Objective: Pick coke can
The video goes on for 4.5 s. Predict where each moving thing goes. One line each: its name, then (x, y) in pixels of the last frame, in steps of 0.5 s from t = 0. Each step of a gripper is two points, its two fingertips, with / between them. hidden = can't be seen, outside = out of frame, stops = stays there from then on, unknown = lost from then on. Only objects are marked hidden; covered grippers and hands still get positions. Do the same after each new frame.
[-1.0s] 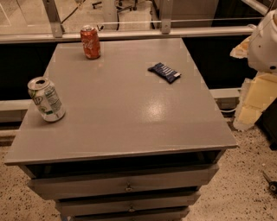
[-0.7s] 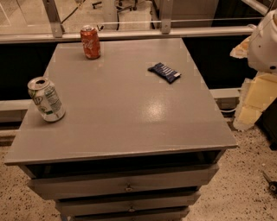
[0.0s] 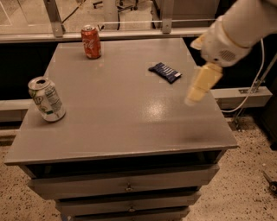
red coke can: (91, 42) (91, 42) (91, 42) (91, 42) (91, 42) (91, 42) (91, 42) (90, 42) (88, 40) (86, 34)
robot gripper: (188, 103)/(192, 45) (168, 93)/(175, 40) (148, 82)/(159, 34) (127, 73)/(142, 29) (103, 64)/(123, 23) (95, 60)/(113, 24) (87, 55)/(104, 25) (82, 50)/(95, 27) (81, 43)/(88, 31) (80, 39)/(87, 25)

